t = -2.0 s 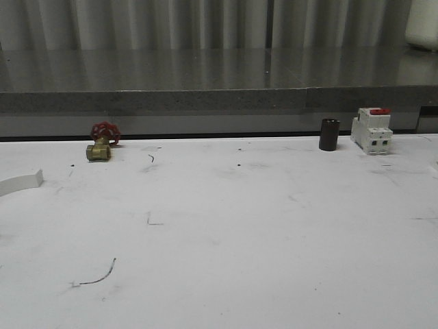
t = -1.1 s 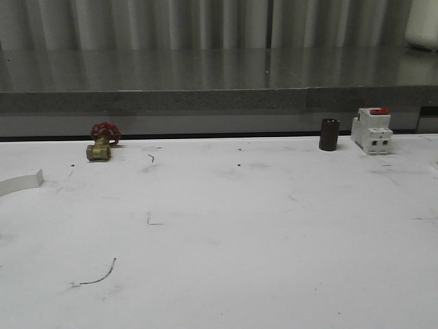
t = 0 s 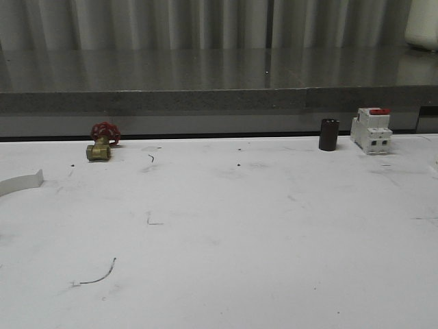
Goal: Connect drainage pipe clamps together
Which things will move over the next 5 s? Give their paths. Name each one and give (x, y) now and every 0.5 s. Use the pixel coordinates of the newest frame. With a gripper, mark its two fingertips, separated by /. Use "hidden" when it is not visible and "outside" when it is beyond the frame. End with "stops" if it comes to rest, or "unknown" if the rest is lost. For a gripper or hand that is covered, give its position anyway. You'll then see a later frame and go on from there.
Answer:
white half-ring pipe clamp: (18, 184) (18, 184) (18, 184) (18, 184) (18, 184) (18, 184) (18, 184) (27, 185) (70, 181) (141, 184) (147, 194)
robot's left gripper: outside outside outside outside outside outside outside outside (66, 162)/(78, 160) (135, 176)/(146, 173) (124, 184)/(138, 181)

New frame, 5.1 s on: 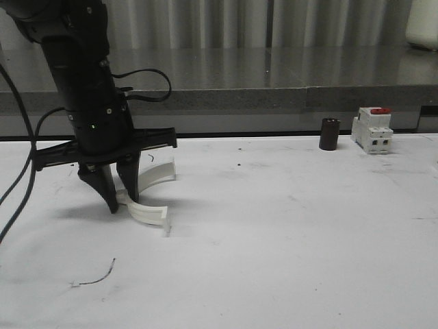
robot's left gripper: (124, 187)/(138, 184) (120, 188)/(147, 182) (112, 125)/(143, 122) (49, 42)/(57, 42) outside outside outside outside outside outside outside

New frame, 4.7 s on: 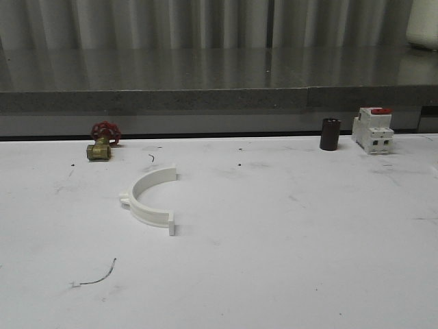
white half-ring pipe clamp: hidden hidden hidden hidden hidden (293, 167) (241, 184) (209, 195) (206, 197) (204, 197) (202, 197)
robot's right gripper: outside outside outside outside outside (302, 176)/(320, 176) (251, 188)/(268, 189) (224, 194)/(240, 195) (221, 199)/(237, 200) (216, 198)/(233, 200) (215, 198)/(231, 200)

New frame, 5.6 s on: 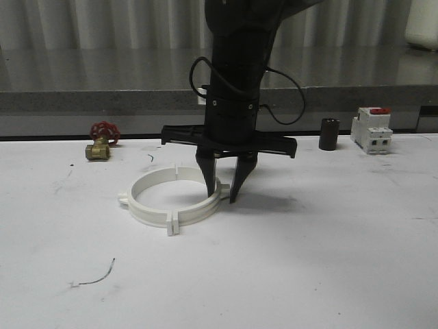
robot's right gripper: (213, 198)/(232, 201) (194, 191)/(233, 198) (230, 150)/(245, 151) (395, 107)/(395, 107) outside outside outside stops

